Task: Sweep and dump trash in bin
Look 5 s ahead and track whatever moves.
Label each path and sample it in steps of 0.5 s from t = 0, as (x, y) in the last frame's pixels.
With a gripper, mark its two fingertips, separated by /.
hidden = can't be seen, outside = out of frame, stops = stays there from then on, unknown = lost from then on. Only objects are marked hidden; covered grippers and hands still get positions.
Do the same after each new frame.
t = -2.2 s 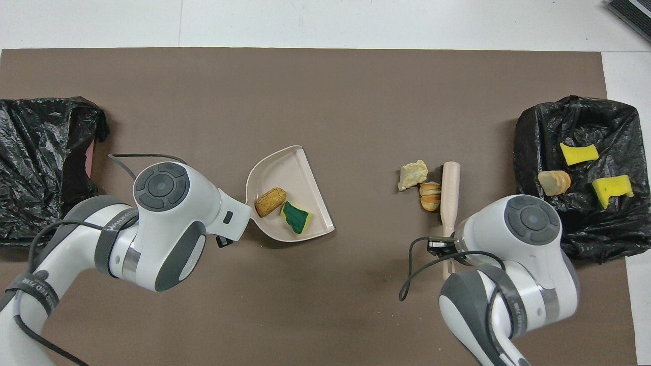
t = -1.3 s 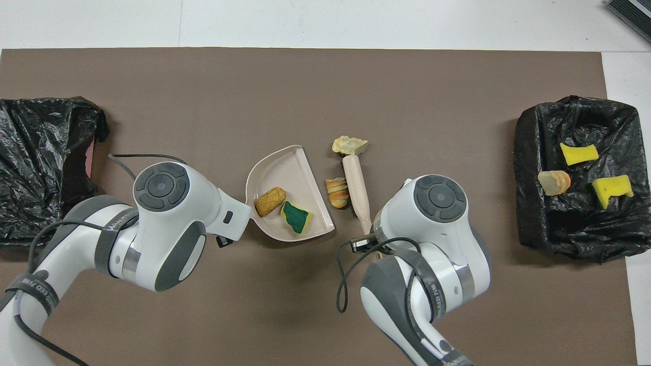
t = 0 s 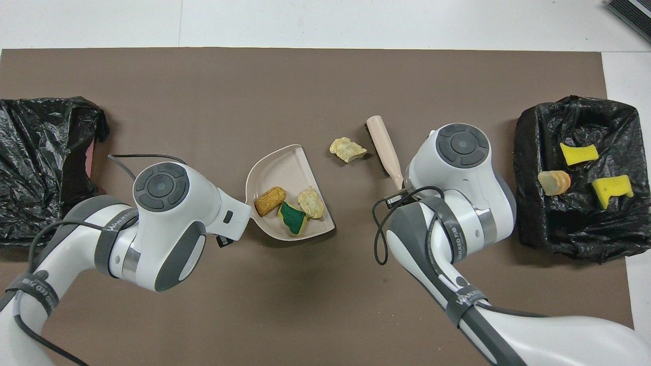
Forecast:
beige dustpan: (281, 198) (281, 198) (281, 198) (278, 196) (251, 176) (172, 134) (89, 132) (14, 161) (2, 181) (0, 185) (0, 188)
beige hand brush: (395, 175) (345, 201) (338, 206) (368, 201) (343, 223) (307, 267) (300, 296) (303, 295) (307, 288) stops
golden brown bread roll: (270, 201) (269, 201) (267, 198) (264, 196) (238, 180) (162, 142) (82, 141) (0, 161) hidden hidden (7, 157)
green and yellow sponge: (292, 219) (291, 218) (286, 218) (283, 215) (260, 197) (191, 154) (114, 150) (18, 182) hidden hidden hidden
angular croissant piece: (348, 149) (303, 163) (288, 173) (284, 170) (255, 152) (172, 107) (92, 104) (5, 132) hidden hidden (41, 142)
rounded striped croissant piece: (311, 203) (311, 204) (307, 208) (302, 207) (278, 185) (207, 135) (128, 129) (34, 161) (5, 179) (5, 182) (48, 171)
robot's left gripper: (227, 224)/(222, 213) (227, 224)/(222, 213) (227, 224)/(222, 213) (227, 224)/(222, 213) (204, 212)/(198, 201) (133, 186)/(123, 177) (41, 189)/(29, 180) outside outside outside outside
robot's right gripper: (410, 199)/(401, 203) (355, 231)/(346, 236) (360, 233)/(351, 238) (390, 228)/(380, 232) (356, 258)/(344, 259) (315, 304)/(303, 305) (305, 332)/(294, 333) (308, 329)/(297, 329) (315, 314)/(288, 313) (345, 275)/(301, 279) (410, 223)/(363, 234)

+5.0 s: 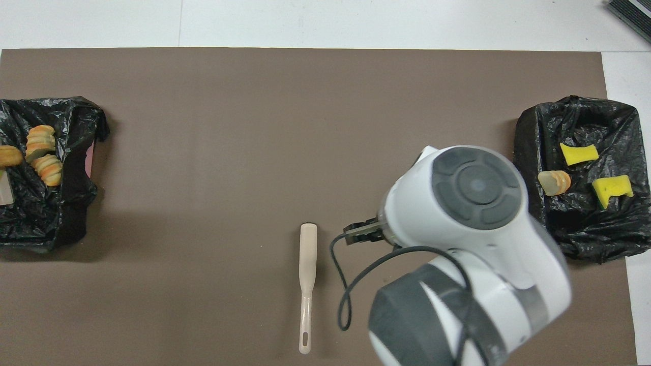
beige dustpan: (0, 188) hidden hidden hidden (0, 122) (1, 105) (13, 77) (65, 60) (188, 92) (253, 107) (301, 126)
robot's left gripper: outside outside outside outside outside outside outside (0, 116)/outside (175, 156)/(159, 153) (254, 157)/(240, 156) (306, 176)/(294, 175)
robot's right gripper: (406, 226)/(358, 236) (515, 188)/(467, 202) (609, 186)/(562, 200) (626, 188)/(574, 196) (634, 189)/(582, 194) (640, 190)/(586, 191) stops

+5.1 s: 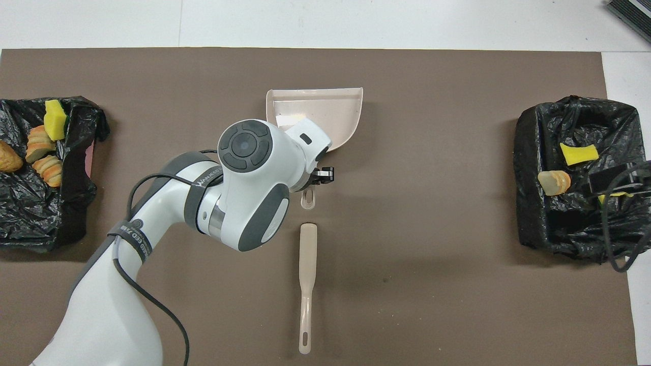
beige dustpan: (313, 132) (317, 141) (318, 147) stops
robot's left gripper: (316, 179)/(303, 179) (323, 191)/(311, 192) (301, 174)/(263, 179) (224, 154)/(181, 162) (126, 164)/(73, 166) (57, 176)/outside (59, 177)/outside (40, 182)/outside (29, 185)/outside stops

